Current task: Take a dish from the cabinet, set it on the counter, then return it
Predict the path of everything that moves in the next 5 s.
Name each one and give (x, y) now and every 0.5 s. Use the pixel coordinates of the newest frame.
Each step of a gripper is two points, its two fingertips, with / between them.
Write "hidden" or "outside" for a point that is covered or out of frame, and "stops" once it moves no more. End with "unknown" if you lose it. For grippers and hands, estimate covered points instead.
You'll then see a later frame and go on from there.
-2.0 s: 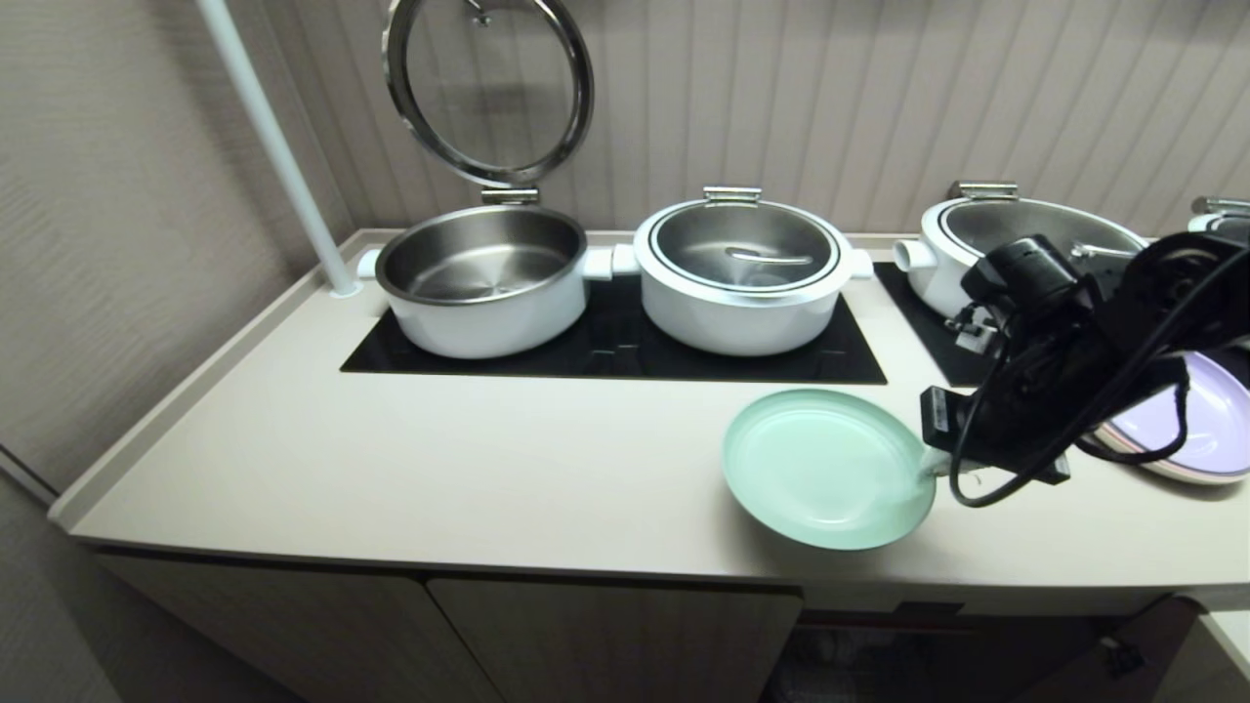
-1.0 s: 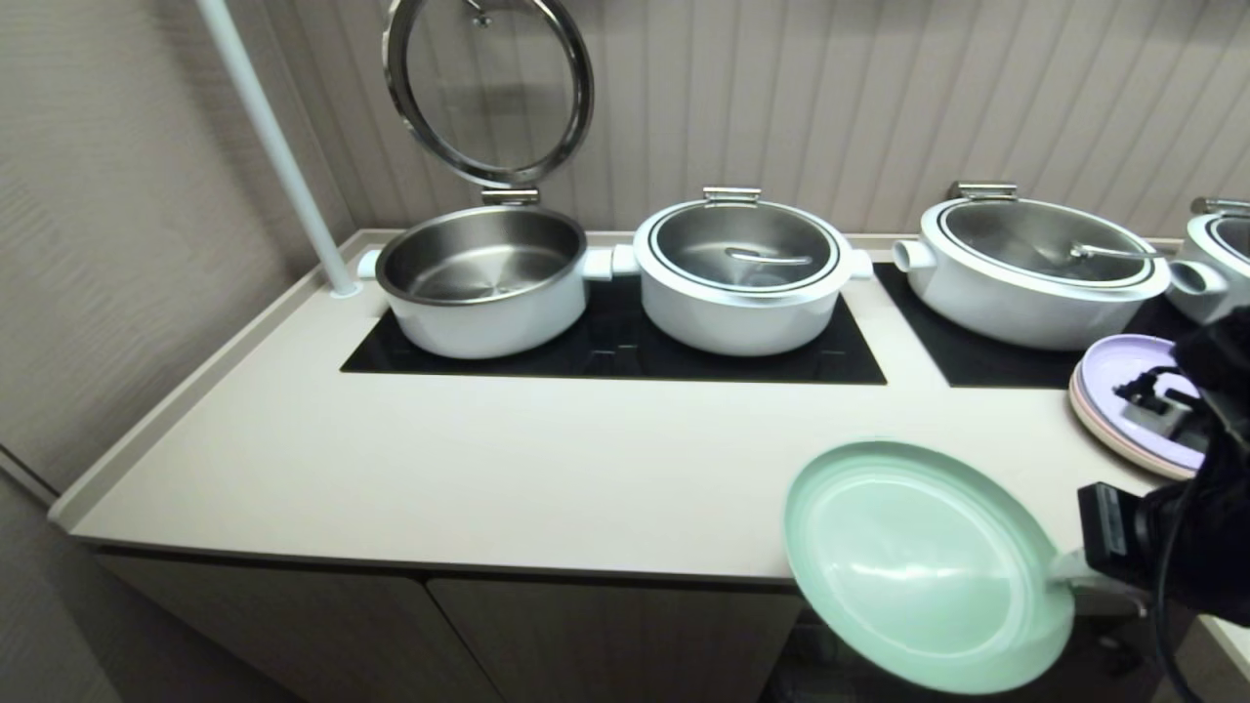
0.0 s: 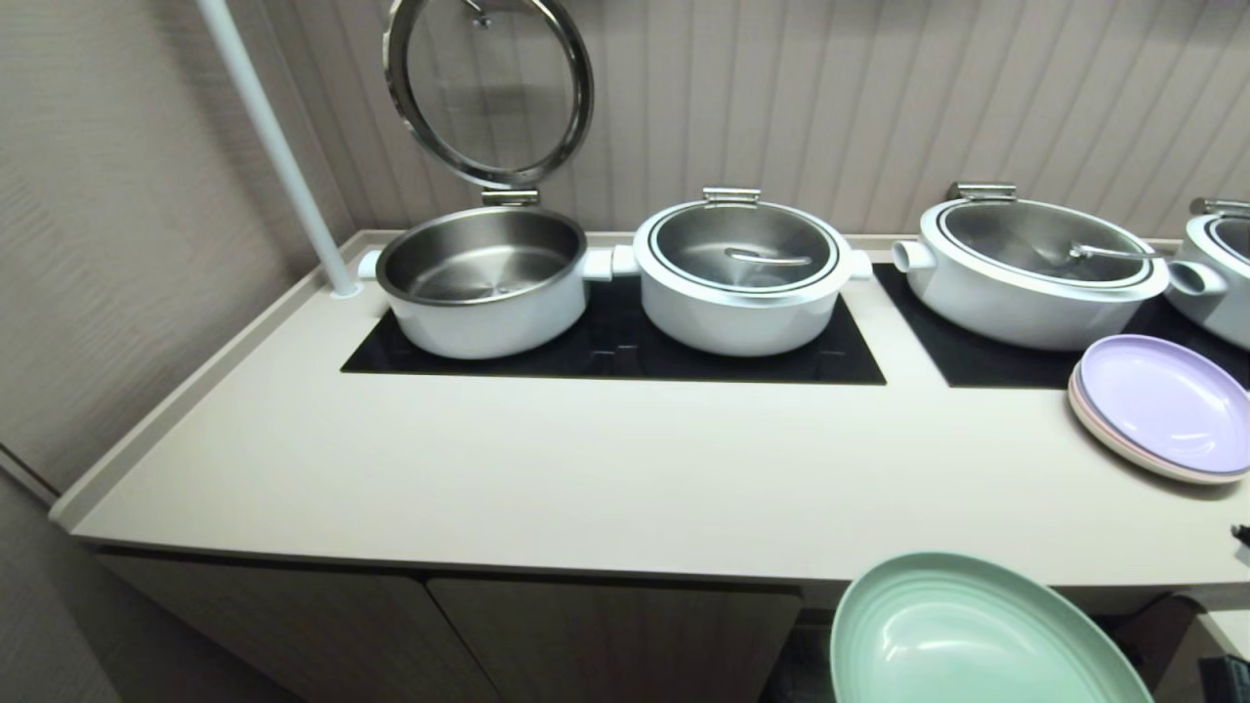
green plate: (988, 668) (983, 686) (976, 694) stops

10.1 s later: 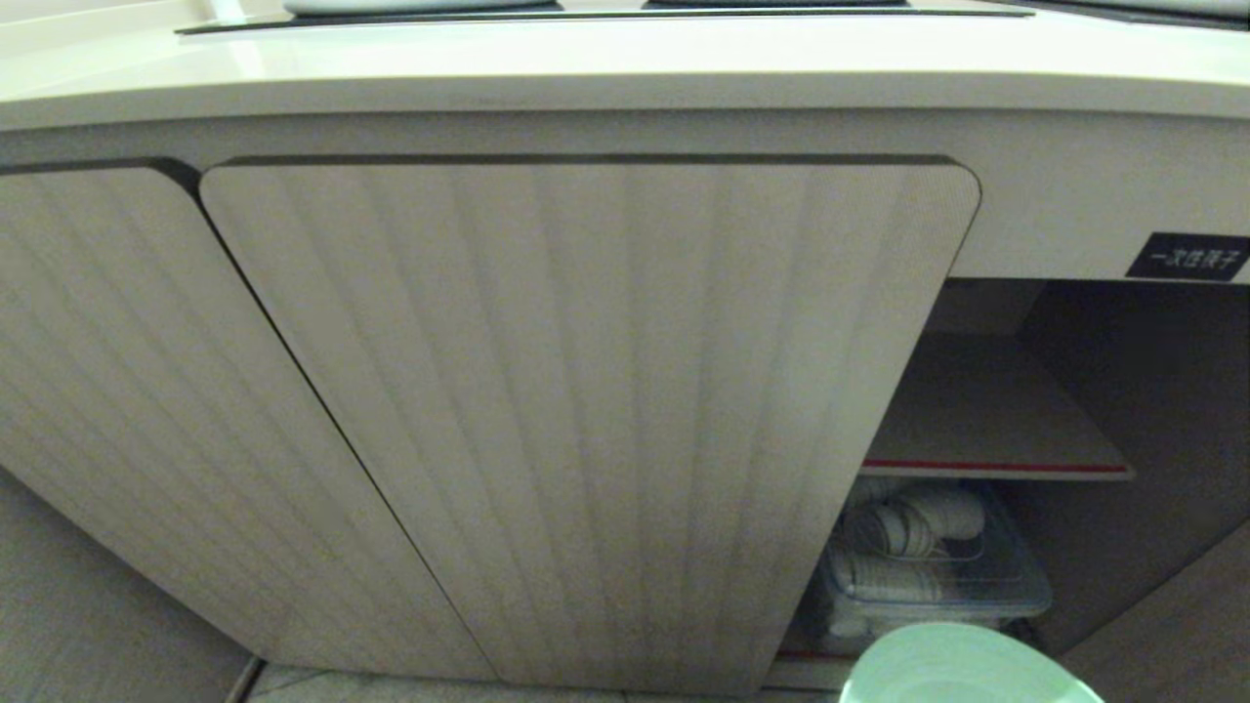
green plate: (969, 687) (986, 676) (1007, 665) (1027, 654) (1038, 643) (1039, 633) (1037, 614) (1032, 588) (1016, 564) (1005, 547) (995, 532)
robot's right gripper: outside outside outside outside outside outside (1187, 698)/(1191, 701) (1171, 657)/(1175, 660) (1144, 622)/(1148, 625) (1123, 601)/(1126, 604) (1104, 573)/(1107, 576)

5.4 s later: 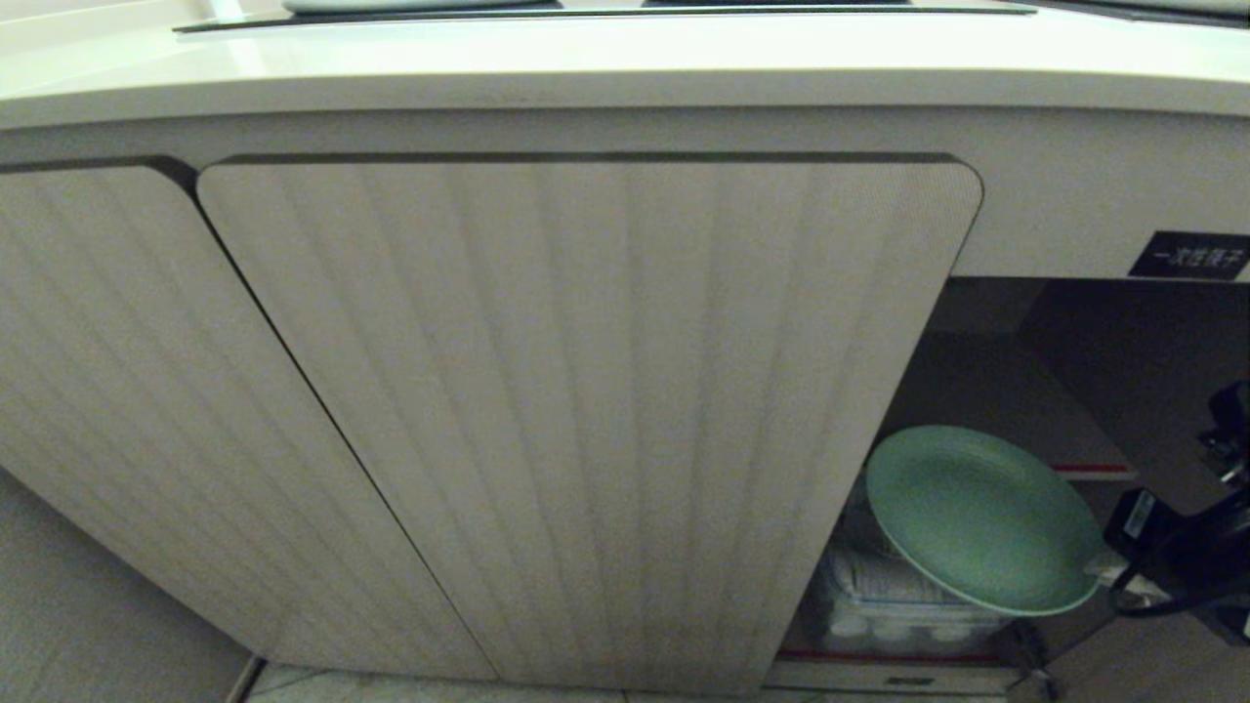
green plate: (986, 519) (994, 499) (1003, 484) (1007, 470) (1006, 456) (1003, 444) (998, 434) (992, 427) (987, 420) (982, 414) (977, 409)
robot's right gripper: (1097, 575)/(1100, 578) (1101, 559)/(1104, 561) (1105, 544)/(1108, 546) (1103, 534)/(1107, 537) (1094, 508)/(1097, 511) (1087, 509)/(1090, 512) (1080, 508)/(1082, 511) (1066, 500)/(1068, 503) (1054, 490)/(1056, 493) (1045, 483)/(1047, 486) (1037, 475)/(1038, 478)

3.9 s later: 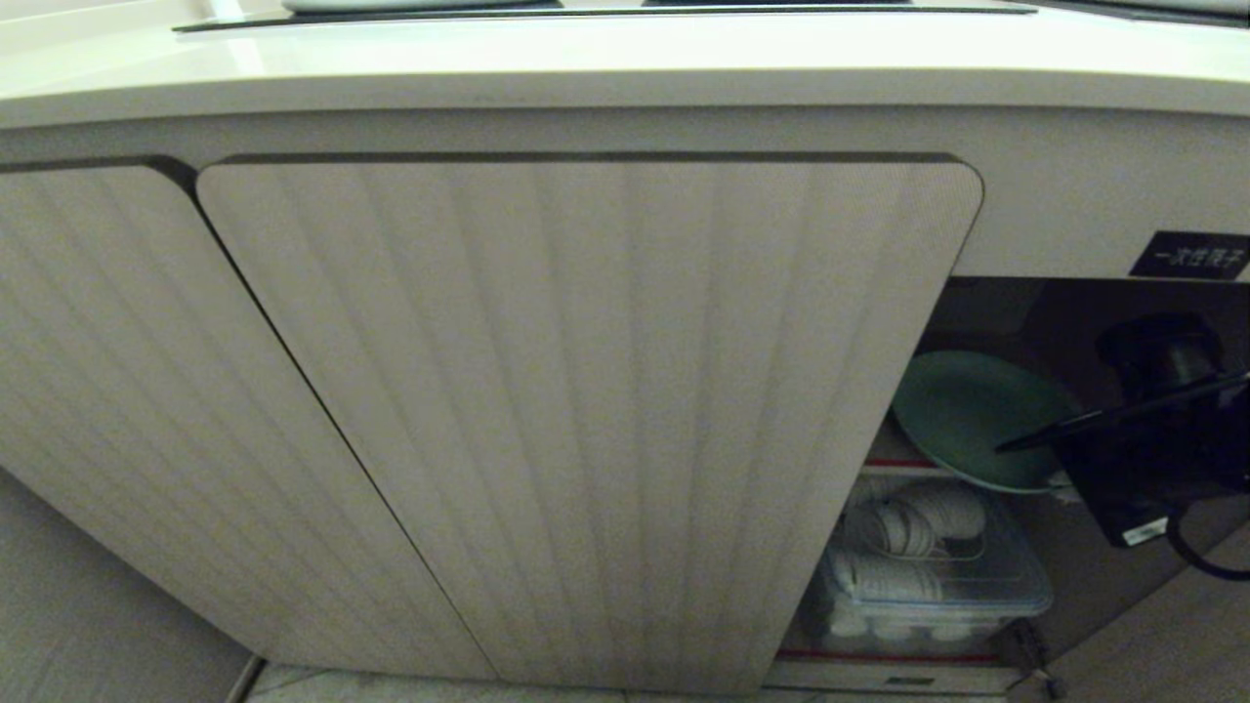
green plate: (988, 422) (983, 416) (978, 410) (976, 407) (978, 410) (976, 407) stops
robot's right gripper: (1055, 489)/(1057, 492) (1048, 484)/(1050, 487) (1038, 477)/(1040, 480) (1036, 471)/(1038, 474) (1039, 477)/(1041, 479) (1035, 474)/(1036, 477) (1030, 459)/(1031, 462) (1027, 457)/(1029, 459) (1027, 460)/(1029, 463) (1027, 461)/(1028, 464) (1016, 441)/(1040, 483)

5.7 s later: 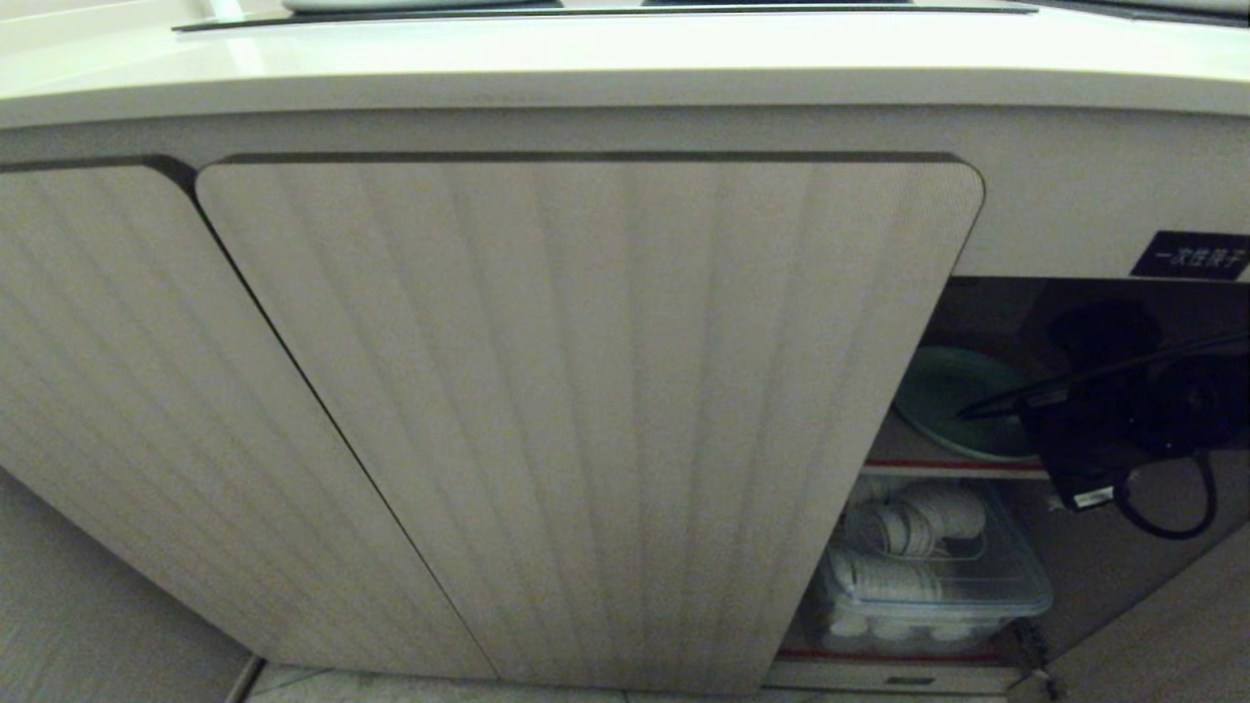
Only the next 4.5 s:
robot's right gripper: (1011, 424)/(1052, 499) (1012, 429)/(1063, 511) (1013, 430)/(1071, 516) (1023, 439)/(1085, 529) (1039, 459)/(1111, 554) (1044, 466)/(1133, 550) (1035, 442)/(1141, 491) (998, 430)/(1103, 444) (1020, 432)/(1081, 442) (1061, 450)/(1065, 450)

